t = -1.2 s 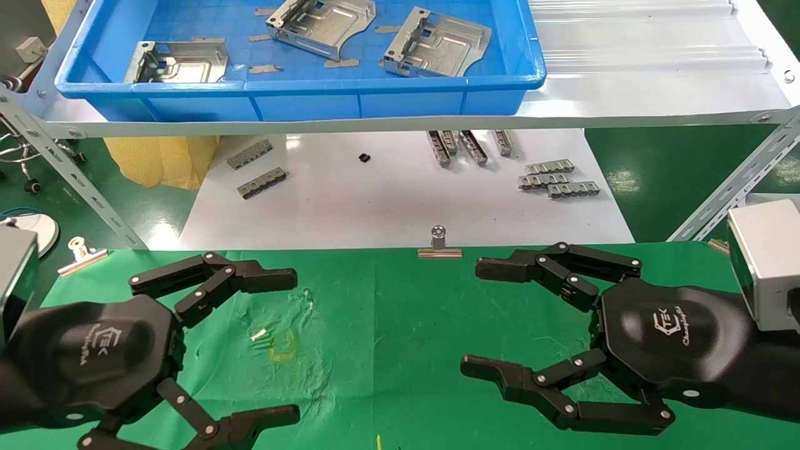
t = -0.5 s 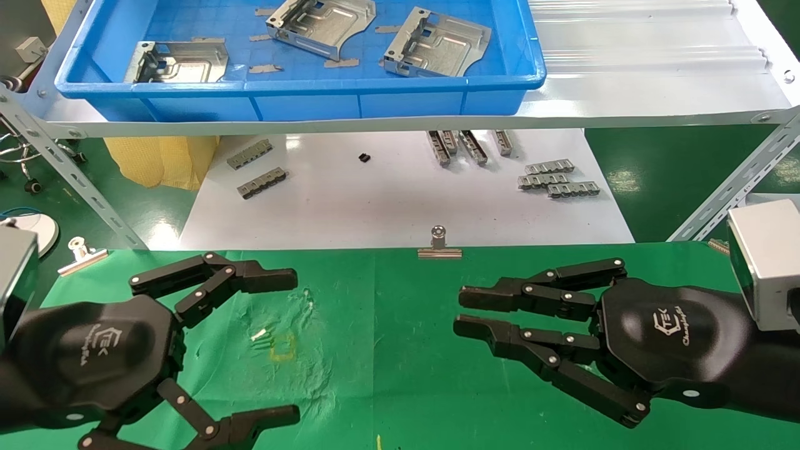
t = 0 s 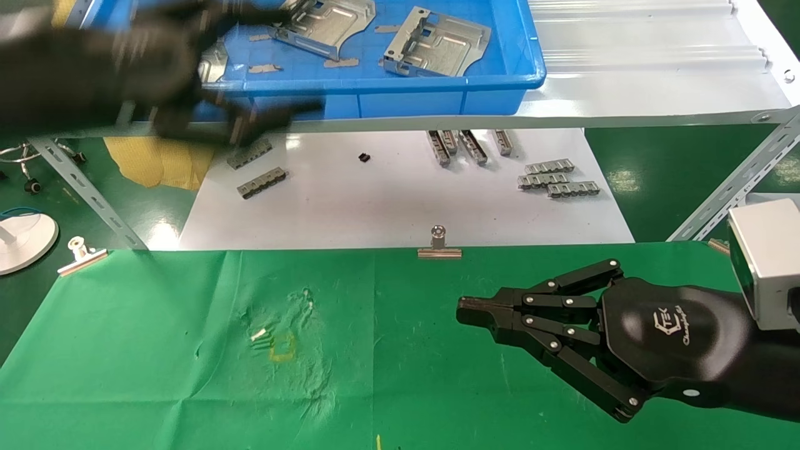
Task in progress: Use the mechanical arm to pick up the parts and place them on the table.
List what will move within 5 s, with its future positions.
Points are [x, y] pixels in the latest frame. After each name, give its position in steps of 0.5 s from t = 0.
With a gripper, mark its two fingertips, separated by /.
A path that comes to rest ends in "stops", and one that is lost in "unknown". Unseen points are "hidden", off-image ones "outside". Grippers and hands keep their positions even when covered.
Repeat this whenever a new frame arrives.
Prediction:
silver stamped metal bracket: [321, 20] [321, 20] [321, 20] [321, 20] [327, 11] [335, 0] [350, 110] [303, 278] [285, 349] [282, 355] [282, 355]
robot's left gripper: [315, 84]/[284, 18] [319, 7]/outside [313, 17]/outside [313, 14]/outside [305, 1]/outside outside [320, 74]/[317, 64] [291, 267]/[291, 258] [287, 312]/[288, 303] [289, 298]/[288, 280] [287, 297]/[280, 258]
robot's right gripper: [500, 314]/[500, 308] [500, 313]/[500, 309] [500, 314]/[500, 308] [500, 324]/[502, 299] [507, 346]/[511, 282] [516, 362]/[520, 273] stops

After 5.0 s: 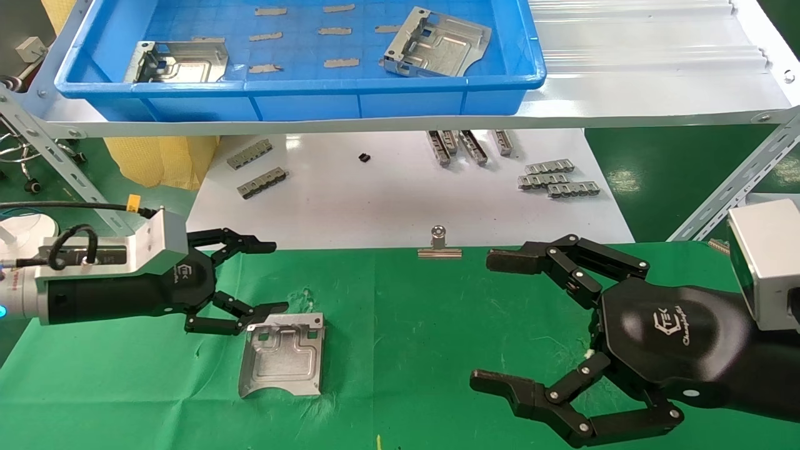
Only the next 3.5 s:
robot's left gripper: [287, 297]/[280, 258] [290, 297]/[278, 243] [293, 297]/[280, 235] [294, 315]/[282, 242] [294, 375]/[290, 275] [294, 413]/[294, 297] [294, 404]/[293, 292] [294, 401]/[293, 291]

